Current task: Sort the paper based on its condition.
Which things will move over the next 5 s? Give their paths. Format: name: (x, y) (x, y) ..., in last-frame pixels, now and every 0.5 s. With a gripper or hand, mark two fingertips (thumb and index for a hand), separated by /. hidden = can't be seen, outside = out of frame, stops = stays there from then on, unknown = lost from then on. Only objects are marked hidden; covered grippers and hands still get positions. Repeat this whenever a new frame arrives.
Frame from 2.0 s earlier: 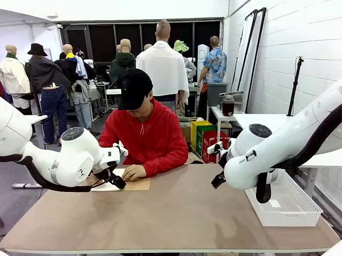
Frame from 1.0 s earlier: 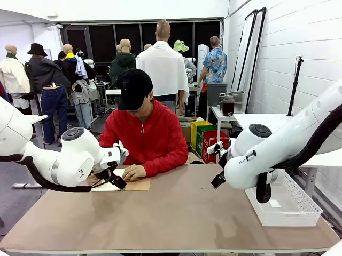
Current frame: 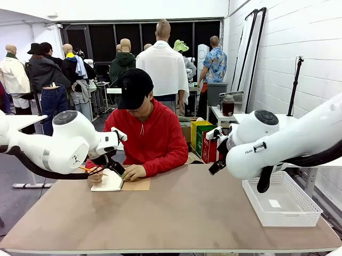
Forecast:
orange pencil: (94, 171) (103, 171) (106, 173) (105, 173) (105, 173) (105, 173) (102, 173) (100, 173) stops
left gripper: (123, 177)/(121, 175) (116, 163)/(114, 162) (115, 159)/(113, 159) stops
right gripper: (210, 173)/(212, 174) (211, 158)/(213, 159) (212, 156)/(214, 157) stops
hand on the left: (103, 172)/(102, 175) (112, 178)/(112, 181) (114, 181)/(114, 184) (114, 181)/(113, 184) (113, 181)/(112, 184) (113, 181)/(111, 185) (111, 181)/(109, 185) (108, 181)/(106, 185) (108, 181)/(106, 185) (107, 181)/(105, 185) (106, 181)/(103, 185)

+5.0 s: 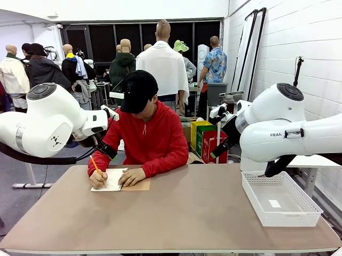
orange pencil: (99, 172) (98, 172) (97, 172) (96, 172) (94, 172) (93, 172) (91, 172) (92, 172) (103, 170) (113, 167) (128, 166)
hand on the left: (106, 181)/(103, 185) (105, 180)/(102, 184) (104, 180)/(101, 184) (102, 180)/(99, 184) (101, 180)/(98, 183) (99, 180)/(96, 184) (97, 181)/(93, 185) (97, 180)/(94, 183) (103, 174)/(100, 178) (109, 169)/(107, 172) (125, 164)/(123, 167)
hand on the right: (122, 171)/(118, 184) (122, 171)/(118, 184) (122, 171)/(118, 184) (122, 171)/(118, 184) (122, 171)/(118, 184) (122, 171)/(118, 184) (122, 171)/(118, 184) (123, 170)/(119, 183) (123, 167)/(122, 178) (124, 163)/(125, 173) (133, 162)/(135, 166)

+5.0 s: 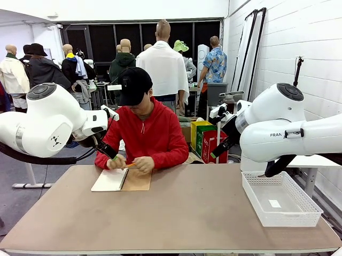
white sheet of paper: (110, 180) (110, 180) (110, 179) (110, 179) (111, 178) (118, 168) (126, 158) (136, 148) (132, 153) (137, 149) (149, 146)
orange pencil: (128, 166) (160, 176) (167, 178) stops
hand on the left: (125, 164)/(123, 167) (119, 179)/(116, 184) (121, 181)/(116, 186) (124, 180)/(119, 185) (127, 179)/(121, 184) (135, 165)/(132, 170) (142, 151)/(143, 156) (144, 139)/(148, 141) (128, 148)/(128, 151) (115, 142)/(120, 152) (124, 149)/(127, 158)
hand on the right: (133, 162)/(135, 166) (162, 170)/(159, 175) (158, 174)/(154, 180) (145, 177)/(142, 184) (132, 180)/(130, 188) (131, 181)/(130, 188) (129, 183)/(130, 188) (128, 184)/(130, 188) (137, 152)/(132, 162) (150, 155)/(146, 159) (155, 154)/(151, 156)

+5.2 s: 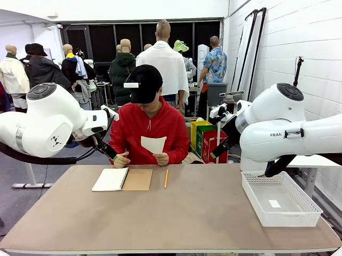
white sheet of paper: (153, 145) (147, 145) (141, 143) (154, 142) (179, 141) (181, 146) (181, 148) stops
right gripper: (212, 156)/(214, 157) (212, 156)/(214, 157) (212, 156)/(214, 157) (212, 156)/(214, 157) (212, 156)/(214, 157) (212, 156)/(214, 157) (208, 146)/(216, 150) (203, 134)/(219, 141) (203, 136)/(219, 146) (201, 136)/(216, 148) (197, 136)/(211, 152)
hand on the left: (128, 153)/(130, 161) (130, 150)/(133, 156) (137, 147)/(140, 151) (142, 145)/(144, 150) (144, 154)/(144, 161) (143, 154)/(143, 161) (144, 156)/(143, 162) stops
hand on the right: (158, 153)/(153, 155) (155, 151)/(151, 155) (153, 148)/(150, 154) (160, 146)/(156, 150) (179, 142)/(175, 147) (181, 145)/(178, 152) (180, 147)/(177, 154) stops

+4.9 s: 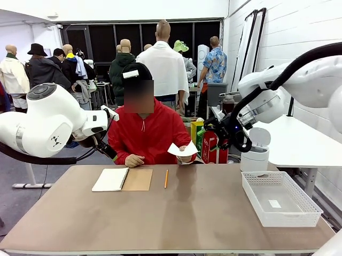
white sheet of paper: (182, 150) (183, 149) (184, 149) (184, 149) (185, 149) (196, 149) (212, 152) (243, 163) (241, 162) (253, 172) (261, 177)
orange pencil: (166, 179) (166, 179) (166, 179) (166, 179) (166, 179) (166, 179) (162, 176) (143, 160) (112, 151) (105, 170) (107, 173)
right gripper: (198, 134)/(211, 150) (194, 138)/(206, 155) (192, 140)/(200, 154) (192, 143)/(197, 151) (192, 147)/(193, 148) (203, 144)/(204, 145) (217, 144)/(220, 144) (246, 155)/(248, 154) (245, 154)/(247, 153) (256, 163)/(259, 162) (266, 169)/(268, 167)
hand on the left: (144, 157)/(143, 163) (144, 157)/(143, 163) (144, 157)/(143, 163) (144, 157)/(143, 163) (144, 157)/(143, 163) (144, 158)/(143, 163) (144, 158)/(143, 163) (143, 159)/(139, 164) (115, 159)/(113, 164) (115, 178)/(114, 182) (116, 181)/(115, 185)
hand on the right: (181, 148)/(178, 156) (181, 148)/(178, 155) (181, 148)/(178, 155) (181, 148)/(178, 155) (181, 148)/(178, 155) (175, 159)/(171, 164) (166, 167)/(161, 170) (144, 157)/(145, 161) (130, 159)/(131, 165) (125, 172)/(120, 182) (125, 172)/(120, 183)

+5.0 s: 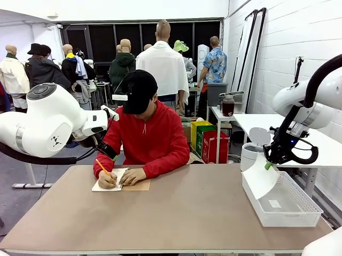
white sheet of paper: (261, 177) (264, 183) (269, 191) (270, 194) (270, 196) (271, 201) stops
orange pencil: (107, 173) (107, 173) (106, 173) (106, 173) (106, 172) (104, 172) (103, 172) (103, 172) (102, 171) (101, 171) (99, 171)
right gripper: (266, 169)/(268, 167) (270, 176)/(273, 175) (273, 185)/(275, 184) (273, 186)/(277, 186) (272, 189)/(279, 189) (267, 186)/(285, 190) (265, 182)/(289, 186) (263, 178)/(286, 182) (254, 166)/(275, 167) (243, 160)/(260, 157) (234, 162)/(245, 158)
hand on the left: (116, 181)/(115, 185) (116, 181)/(115, 185) (116, 181)/(114, 185) (115, 181)/(114, 185) (114, 181)/(112, 185) (112, 181)/(111, 185) (111, 180)/(109, 184) (111, 180)/(109, 184) (109, 180)/(107, 184) (107, 180)/(105, 184) (106, 180)/(104, 184)

